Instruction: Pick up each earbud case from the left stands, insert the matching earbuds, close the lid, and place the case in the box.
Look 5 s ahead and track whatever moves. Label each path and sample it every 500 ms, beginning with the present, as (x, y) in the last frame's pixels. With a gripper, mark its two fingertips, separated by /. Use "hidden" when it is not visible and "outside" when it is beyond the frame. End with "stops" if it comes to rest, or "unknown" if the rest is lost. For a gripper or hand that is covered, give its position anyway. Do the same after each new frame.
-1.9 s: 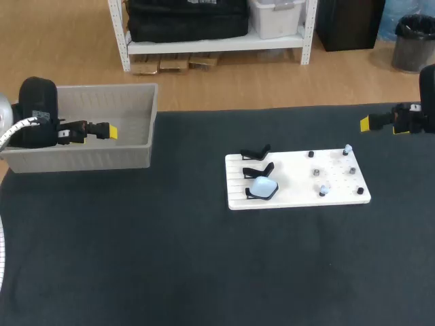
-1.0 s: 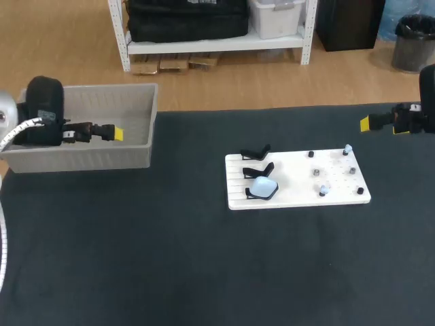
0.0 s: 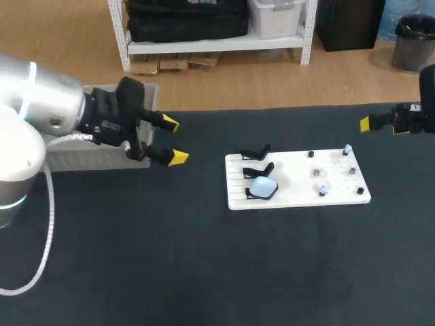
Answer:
robot's left gripper: (174, 127)/(183, 156) (208, 144)/(211, 175) (230, 161)/(233, 187) (246, 176)/(248, 190) (255, 180)/(257, 195) (257, 178)/(260, 196) (259, 180)/(262, 196) (259, 179)/(263, 196) (259, 181)/(261, 197) (259, 181)/(261, 196) (258, 181)/(259, 188)

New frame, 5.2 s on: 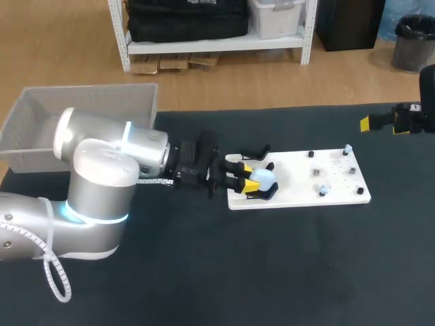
light blue earbud case: (262, 179) (265, 171) (268, 162) (268, 163) (271, 169) (276, 171) (279, 169) (282, 166) stops
robot's left gripper: (257, 177)/(258, 185) (261, 161)/(262, 170) (264, 159)/(265, 167) (264, 159)/(265, 167) (266, 170)/(267, 178) (273, 167)/(274, 176) (277, 165)/(278, 174) (280, 162)/(281, 170) stops
robot's right gripper: (363, 129)/(394, 131) (363, 129)/(394, 131) (363, 129)/(394, 131) (363, 129)/(394, 131) (363, 129)/(394, 131) (363, 141)/(392, 140) (354, 158)/(382, 153) (344, 169)/(372, 164) (328, 176)/(357, 171) (305, 182)/(336, 176) (292, 183)/(324, 178)

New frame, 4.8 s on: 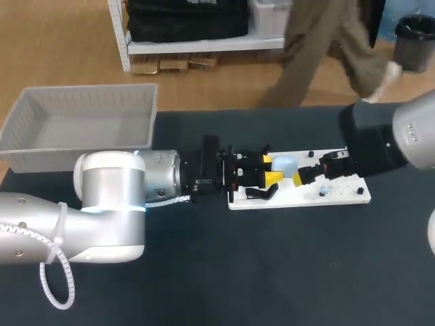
robot's right gripper: (297, 183)/(328, 177) (290, 178)/(321, 175) (288, 175)/(319, 173) (289, 173)/(321, 172) (290, 160)/(321, 158) (320, 134)/(350, 127) (338, 147)/(371, 132) (334, 151)/(367, 136) (342, 151)/(364, 140) (343, 154)/(361, 145) (343, 151)/(358, 144)

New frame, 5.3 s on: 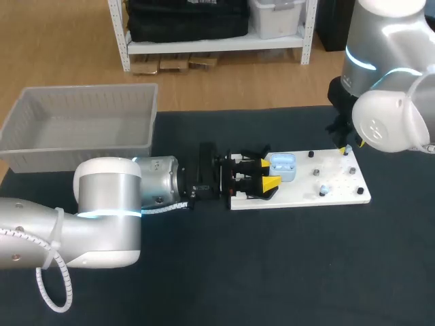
light blue earbud: (348, 149) (348, 149) (348, 149) (348, 149) (348, 149) hidden hidden hidden (352, 128) (335, 133) (324, 134)
robot's right gripper: (343, 152)/(358, 146) (344, 154)/(358, 149) (344, 155)/(356, 151) (347, 154)/(352, 152) (349, 150)/(354, 147) (355, 140)/(361, 137) (353, 131)/(361, 129) (355, 133)/(363, 132) (349, 132)/(358, 133) (325, 141)/(334, 142) (327, 140)/(336, 141)

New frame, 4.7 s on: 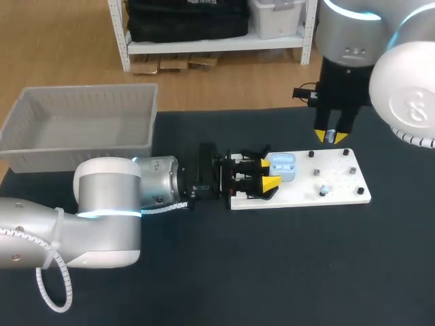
light blue earbud: (331, 136) (320, 132) (307, 138) (295, 142) (290, 147) (287, 153) (285, 157) stops
robot's right gripper: (327, 140)/(336, 141) (317, 133)/(325, 134) (304, 144)/(313, 145) (292, 146)/(301, 148) (286, 151)/(295, 154) (284, 158)/(292, 160) (283, 160)/(291, 163) stops

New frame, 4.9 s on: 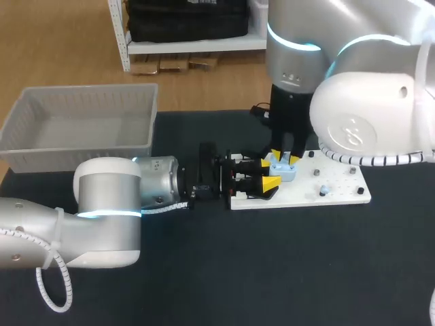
robot's right gripper: (284, 161)/(292, 164) (285, 163)/(293, 166) (285, 165)/(293, 167) (286, 165)/(293, 168) (285, 166)/(293, 168) (286, 166)/(293, 169) (286, 168)/(293, 171) (287, 161)/(303, 167) (285, 149)/(304, 158) (326, 165)/(344, 170) (334, 180)/(352, 187)

